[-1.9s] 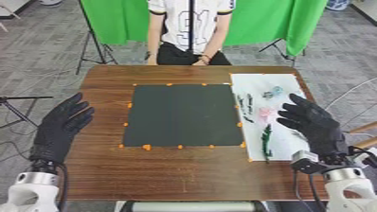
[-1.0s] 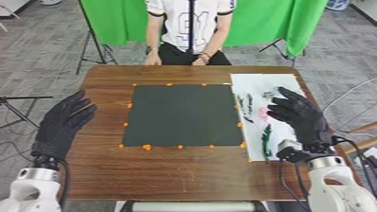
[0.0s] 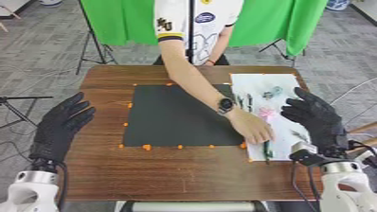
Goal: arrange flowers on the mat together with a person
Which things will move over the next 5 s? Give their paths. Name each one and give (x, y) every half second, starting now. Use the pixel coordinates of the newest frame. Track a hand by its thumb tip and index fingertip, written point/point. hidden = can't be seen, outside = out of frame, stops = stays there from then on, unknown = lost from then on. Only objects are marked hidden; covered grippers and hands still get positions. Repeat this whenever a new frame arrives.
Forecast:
bright green leafy stem: (267, 143) (212, 137) (158, 132) (148, 131) stops
right robot hand: (282, 114)/(282, 108) (277, 114)/(278, 108) (273, 114)/(274, 108) (274, 114)/(275, 109) (275, 115)/(277, 110) (282, 117)/(285, 112) (305, 122)/(318, 119) (315, 132)/(337, 128) (314, 144)/(334, 138) (313, 148)/(332, 143) (312, 149)/(325, 147)
human hand (with wristwatch) on the left: (266, 135)/(273, 139) (212, 128)/(218, 132) (158, 122)/(162, 125) (149, 97)/(150, 101) (151, 68)/(147, 74) (153, 47)/(146, 54) (156, 58)/(151, 64) (158, 65)/(154, 70) stops

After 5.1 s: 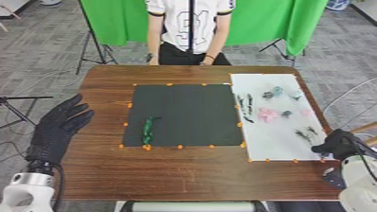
thin branching sprig: (313, 140) (302, 129) (246, 109) (177, 126) (174, 125) (169, 127) (170, 126) (171, 125) (174, 126) stops
left robot hand: (76, 108)/(81, 95) (76, 109)/(81, 96) (76, 110)/(81, 97) (79, 113)/(84, 100) (82, 113)/(86, 100) (84, 113)/(89, 100) (85, 112)/(91, 100) (86, 112)/(92, 100) (84, 114)/(90, 101) (78, 114)/(83, 102) (74, 116)/(79, 103)
right robot hand: (312, 149)/(323, 148) (302, 137)/(307, 145) (253, 116)/(259, 123) (185, 130)/(191, 134) (182, 130)/(187, 132) (176, 132)/(179, 133) (176, 131)/(178, 131) (175, 132)/(173, 129) (182, 123)/(179, 113) (226, 105)/(221, 94) (295, 115)/(298, 105)

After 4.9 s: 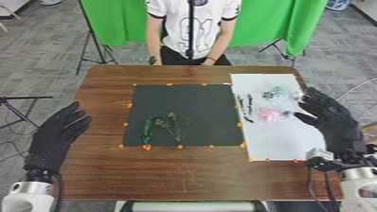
dark green V-shaped stem: (246, 108) (246, 108) (246, 108) (235, 114) (211, 125) (209, 126) stops
left robot hand: (74, 116)/(78, 103) (75, 117)/(80, 104) (77, 117)/(82, 104) stops
right robot hand: (295, 114)/(299, 104) (294, 118)/(297, 109) (297, 122)/(300, 114) (283, 120)/(285, 112) (276, 118)/(278, 110) (275, 120)/(276, 112) (273, 120)/(274, 113) (271, 118)/(271, 112) (270, 113)/(270, 105) (264, 117)/(267, 104) (263, 114)/(268, 103)
human hand (with wristwatch) on the left: (161, 66)/(158, 71) (173, 61)/(171, 66) (237, 91)/(240, 92) (230, 104)/(233, 107) (206, 116)/(209, 120) (199, 93)/(205, 97) (170, 71)/(170, 75) (153, 64)/(149, 69) stops

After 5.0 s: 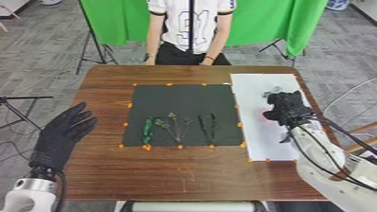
large pink flower: (268, 114) (268, 114) (264, 111) (240, 104) (169, 114) (124, 120) (121, 124) (126, 129) (131, 135) stops
left robot hand: (80, 116)/(85, 104) (81, 115)/(87, 103) (75, 115)/(80, 103) (64, 117)/(69, 105) (65, 117)/(70, 105) (67, 116)/(73, 104) (70, 115)/(76, 103) (73, 117)/(78, 105) (75, 118)/(80, 106) (77, 117)/(82, 105) (82, 118)/(87, 105)
right robot hand: (263, 114)/(268, 103) (267, 117)/(272, 107) (264, 116)/(265, 108) (243, 112)/(242, 104) (173, 116)/(169, 109) (128, 119)/(121, 111) (133, 114)/(126, 105) (155, 98)/(151, 88) (177, 81)/(176, 72) (222, 94)/(220, 87) (270, 122)/(269, 116)

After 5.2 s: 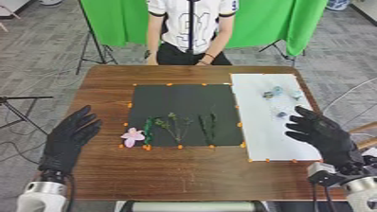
small blue-grey flower: (282, 115) (282, 115) (272, 114) (222, 111) (172, 108) (152, 107) stops
right robot hand: (286, 133)/(286, 125) (283, 132)/(283, 124) (281, 131)/(281, 123) (279, 129)/(279, 122) (278, 128)/(278, 121) (275, 127)/(275, 120) (277, 123)/(276, 117) (298, 105)/(295, 97) (313, 93)/(313, 76) (309, 105)/(310, 93) (305, 115)/(307, 106)
human hand (with wristwatch) on the left: (157, 64)/(154, 69) (222, 88)/(223, 92) (264, 107)/(268, 110) (216, 106)/(221, 108) (169, 105)/(173, 107) (147, 76)/(148, 79) (145, 43)/(143, 47) (155, 65)/(151, 70) stops

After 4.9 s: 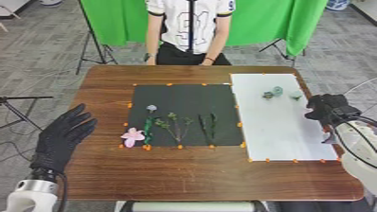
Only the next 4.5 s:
small pink flower: (306, 113) hidden hidden (178, 104) (157, 133) (158, 124) (159, 117) (162, 112) (164, 112) (165, 116)
left robot hand: (80, 117)/(84, 105) (80, 117)/(84, 105) (82, 120)/(87, 107) (87, 122)/(93, 110) stops
right robot hand: (305, 115)/(307, 106) (305, 115)/(305, 107) (254, 105)/(252, 97) (182, 105)/(177, 98) (161, 133)/(156, 127) (162, 124)/(156, 118) (163, 117)/(156, 111) (165, 112)/(158, 106) (167, 109)/(159, 101) (168, 106)/(158, 94)

